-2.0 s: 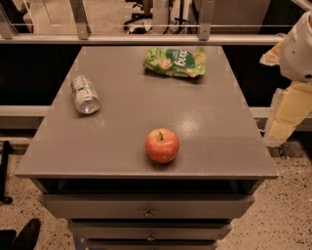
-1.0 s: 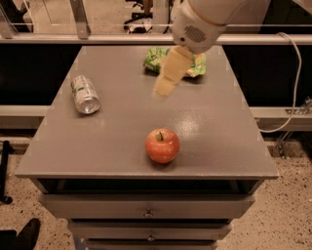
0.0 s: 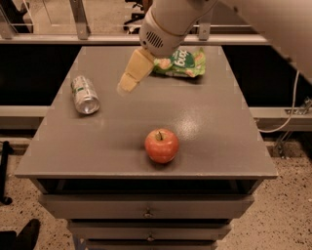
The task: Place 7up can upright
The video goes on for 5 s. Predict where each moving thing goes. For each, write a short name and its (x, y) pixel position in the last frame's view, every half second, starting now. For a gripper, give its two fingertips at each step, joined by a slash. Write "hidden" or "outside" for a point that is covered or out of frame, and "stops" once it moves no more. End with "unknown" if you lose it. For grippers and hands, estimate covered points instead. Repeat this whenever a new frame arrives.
silver and green 7up can: (85, 95) (85, 95) (85, 95) (85, 95) (85, 95) (85, 95) (88, 94) (90, 93) (93, 89) (102, 80) (109, 67)
robot gripper: (121, 92)/(143, 43) (85, 91)/(120, 49) (57, 90)/(113, 60) (46, 97)/(106, 69) (46, 101)/(106, 75) (51, 103)/(111, 78) (70, 102)/(108, 82) (76, 99)/(103, 84) (80, 94)/(103, 80) (86, 83)/(108, 69) (87, 66)/(108, 52)

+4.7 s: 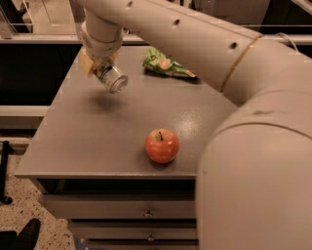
silver and green 7up can: (107, 74) (109, 64) (122, 57) (130, 57) (147, 69) (174, 78) (195, 83) (203, 86) (204, 87) (204, 90) (203, 96)
robot gripper: (89, 76)/(111, 62) (86, 61)/(106, 47) (98, 51)/(114, 38) (107, 50)/(121, 37) (124, 62)/(135, 48) (154, 71)/(162, 57) (178, 76)/(187, 62) (187, 76)/(196, 64) (188, 78)/(196, 66) (188, 84)/(196, 69) (189, 92)/(194, 74)

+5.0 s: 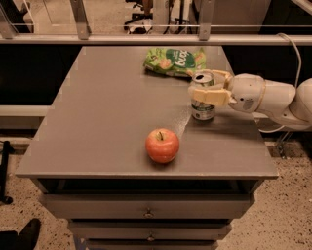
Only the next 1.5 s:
robot gripper: (189, 92)/(194, 74) (189, 97)/(196, 79) (210, 106)/(220, 77) (241, 116)/(254, 72)

